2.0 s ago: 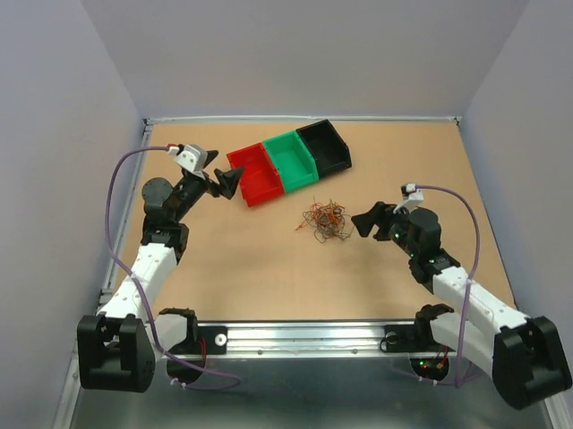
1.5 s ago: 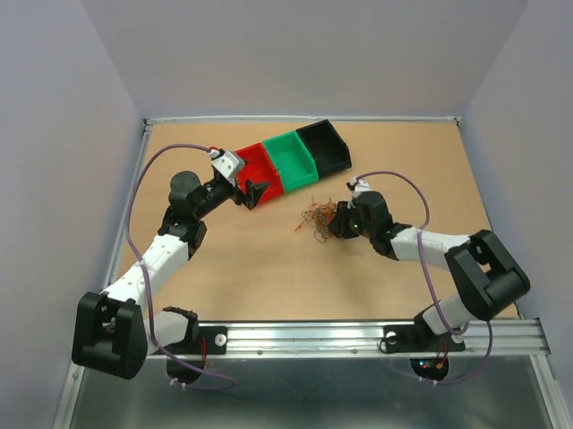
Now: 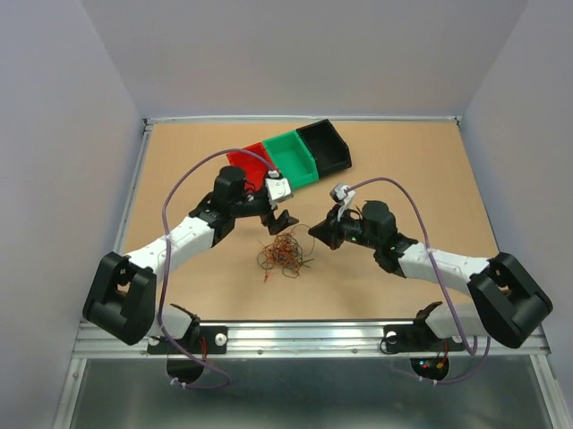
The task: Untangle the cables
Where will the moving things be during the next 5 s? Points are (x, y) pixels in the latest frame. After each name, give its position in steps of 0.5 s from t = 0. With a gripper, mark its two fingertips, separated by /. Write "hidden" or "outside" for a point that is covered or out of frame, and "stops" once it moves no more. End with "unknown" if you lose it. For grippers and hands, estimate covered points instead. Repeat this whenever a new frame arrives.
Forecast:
thin brown cable: (289, 248) (288, 249) (299, 213) (259, 168) (295, 159) (299, 164) (281, 150) (275, 162) (289, 210) (302, 222) (310, 229)
thin black cable: (284, 256) (284, 256) (295, 237) (281, 223) (319, 205) (321, 211) (310, 210) (328, 220) (326, 220) (325, 219) (325, 215)
thin orange cable: (281, 256) (281, 256) (292, 246) (271, 215) (289, 220) (288, 223) (291, 226) (312, 241) stops
thin orange cable: (285, 251) (285, 251) (292, 233) (277, 215) (320, 205) (320, 207) (308, 209) (330, 225) (328, 225) (326, 226) (324, 221)
robot's left gripper: (290, 193)/(299, 221) (307, 224)/(307, 224) (324, 145)/(324, 145) (235, 40)/(235, 40) (250, 68)/(250, 68) (262, 78)/(262, 78) outside (187, 77)/(187, 77) (253, 130)/(253, 130) (273, 147)/(273, 147) (273, 147)/(273, 147)
robot's right gripper: (307, 232)/(307, 232) (307, 229)/(307, 229) (295, 240)/(309, 221) (300, 221)/(300, 221) (311, 221)/(333, 207) (290, 186)/(311, 174) (304, 195)/(306, 195) (340, 211)/(342, 212) (331, 205)/(346, 204) (330, 205)/(346, 202) (325, 226)/(340, 223)

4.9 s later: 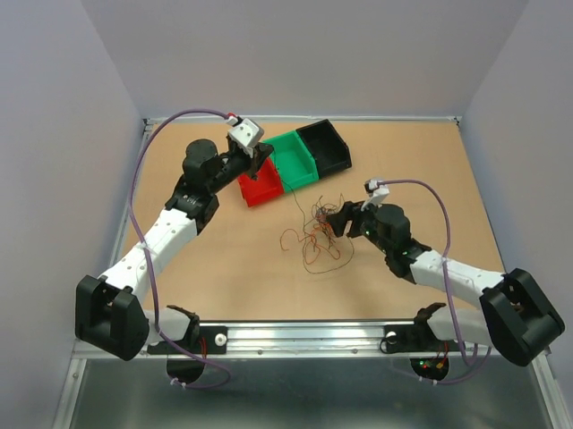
thin brown cable: (312, 231) (306, 226) (307, 197) (308, 181) (307, 186) (292, 181) (272, 166) (265, 168) (262, 171) (252, 161) (266, 198)
thin black cable: (324, 219) (328, 203) (349, 190) (342, 201) (334, 207) (327, 217) (322, 222) (321, 225) (312, 230) (307, 234) (314, 240)
thin orange cable: (312, 242) (310, 232) (246, 137) (326, 227) (350, 245) stops
thin orange cable: (324, 227) (324, 206) (341, 188) (344, 207) (340, 218) (337, 225) (335, 228) (332, 229) (325, 227) (318, 226) (321, 232)
robot's left gripper: (274, 147)/(274, 147) (272, 146)/(272, 146) (247, 135)/(247, 135) (246, 134)/(246, 134) (242, 136)/(242, 136) (230, 118)/(230, 118) (162, 16)/(162, 16) (181, 69)/(181, 69) (201, 57)/(201, 57) (162, 25)/(162, 25) (249, 149)/(249, 149)
robot's right gripper: (326, 216)/(343, 212) (324, 208)/(324, 208) (329, 133)/(329, 133) (340, 143)/(340, 143) (352, 164)/(360, 165) (344, 183)/(374, 185) (354, 227)/(384, 228) (342, 211)/(372, 211) (293, 224)/(312, 207) (276, 210)/(276, 210) (296, 217)/(296, 217)

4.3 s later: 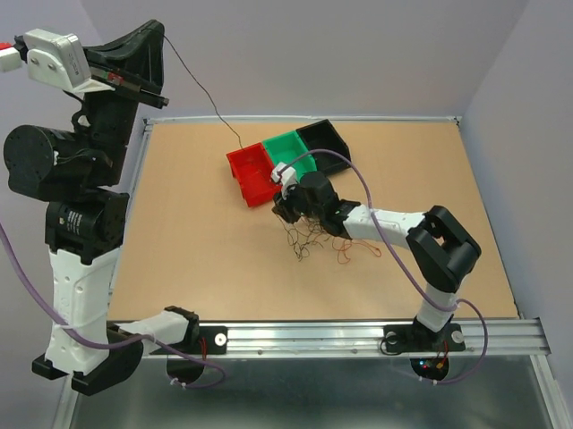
thin brown cable: (247, 148) (261, 186) (276, 223) (293, 226) (296, 230) (296, 230) (291, 231) (286, 221) (282, 184) (262, 136) (246, 115)
thin black cable: (304, 231) (312, 238) (319, 245) (318, 246) (318, 246) (318, 246) (318, 246) (320, 243) (316, 240) (300, 241) (284, 240)
thin orange cable: (317, 224) (320, 230) (323, 236) (319, 237) (318, 238) (318, 238) (317, 237) (317, 232) (306, 211) (280, 179) (256, 167)
robot's left gripper: (163, 19)/(163, 19) (217, 102)/(217, 102) (285, 175)/(285, 175) (307, 202)/(307, 214) (306, 209)/(305, 227) (305, 207)/(303, 225) (307, 203)/(306, 219) (307, 203)/(307, 203) (256, 32)/(256, 32) outside (236, 32)/(236, 32)
robot's right gripper: (272, 210)/(276, 206) (293, 213)/(293, 213) (298, 216)/(298, 216) (304, 213)/(304, 213) (306, 211)/(306, 211) (308, 209)/(308, 209) (306, 206)/(306, 206) (302, 206)/(305, 204) (315, 206)/(320, 205) (358, 205)/(385, 212) (351, 243)/(380, 238)

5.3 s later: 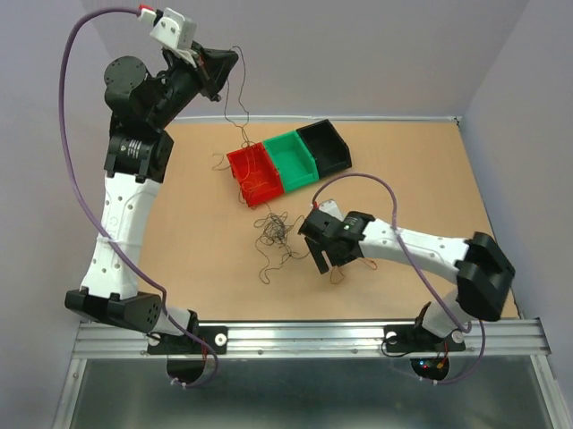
thin brown cable: (240, 125) (267, 214) (287, 230) (294, 241) (296, 246) (294, 249) (290, 234) (287, 212) (296, 228) (300, 234) (300, 234)
thin black cable: (276, 238) (279, 233) (295, 242) (298, 246) (298, 248) (298, 249) (294, 244) (292, 234) (297, 234) (309, 242) (309, 242)
thin orange cable: (246, 177) (257, 236) (274, 242) (280, 248) (281, 252) (283, 251) (282, 248) (283, 243) stops
robot's left gripper: (237, 53)/(237, 53) (272, 160)/(272, 160) (301, 202)/(302, 203) (319, 215)/(319, 220) (321, 222)/(322, 230) (318, 212)/(319, 235) (330, 222)/(330, 222) (264, 162)/(264, 162) (326, 191)/(338, 215) (308, 194)/(318, 220) (322, 223)/(326, 246)
robot's right gripper: (331, 263)/(359, 250) (328, 243)/(358, 231) (331, 225)/(361, 214) (326, 221)/(347, 211) (324, 217)/(343, 209) (324, 218)/(342, 210) (319, 220)/(338, 210) (425, 194)/(447, 197) (362, 205)/(394, 204) stops

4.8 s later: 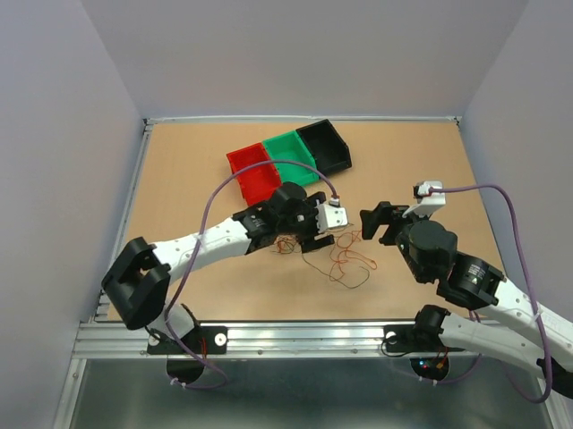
thin brown cable: (300, 234) (300, 234) (298, 210) (306, 126) (296, 115) (273, 102) (210, 83) (206, 97) (249, 132) (248, 151) (254, 159)
thin black cable: (309, 242) (309, 242) (304, 238) (309, 237) (309, 238) (311, 238) (319, 236) (326, 236) stops
thin orange cable: (286, 243) (286, 243) (286, 241) (312, 205) (316, 203) (332, 206) (359, 215) (366, 226) (359, 231) stops
robot's left gripper: (322, 214)/(327, 241) (329, 230)/(329, 230) (330, 163)/(330, 163) (318, 51)/(318, 51) (302, 46)/(302, 46) (270, 19)/(270, 19) (169, 8)/(169, 8) (196, 30)/(196, 30) (235, 65)/(235, 65) (246, 99)/(246, 99) (249, 103)/(249, 103)
robot's right gripper: (363, 209)/(393, 208) (367, 206)/(393, 207) (354, 207)/(379, 206) (307, 206)/(336, 197) (289, 192)/(312, 184) (294, 184)/(294, 184) (374, 223)/(374, 223) (366, 205)/(390, 217) (338, 185)/(365, 186) (301, 155)/(326, 148) (294, 169)/(317, 158)

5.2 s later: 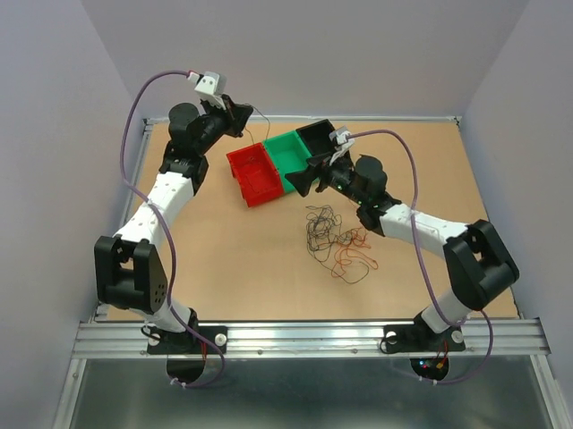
thin brown cable: (257, 160) (259, 161) (261, 159) (263, 157) (262, 165) (261, 173) (262, 175) (260, 177) (256, 183) (253, 184) (251, 185)
robot's left gripper: (252, 108)/(252, 108) (255, 109)/(255, 109) (255, 109)/(255, 109) (252, 109)/(252, 109) (228, 133)/(228, 133) (234, 145)/(234, 145) (243, 172)/(246, 174) (235, 163)/(246, 169) (225, 150)/(239, 156) (219, 143)/(232, 148) (226, 156)/(235, 159)
robot's right gripper: (285, 175)/(304, 161) (253, 175)/(270, 159) (247, 166)/(262, 156) (252, 159)/(252, 159) (270, 170)/(270, 170) (274, 176)/(274, 176) (273, 177)/(273, 177) (267, 173)/(267, 173) (262, 174)/(262, 174) (242, 191)/(242, 191) (252, 189)/(252, 189)

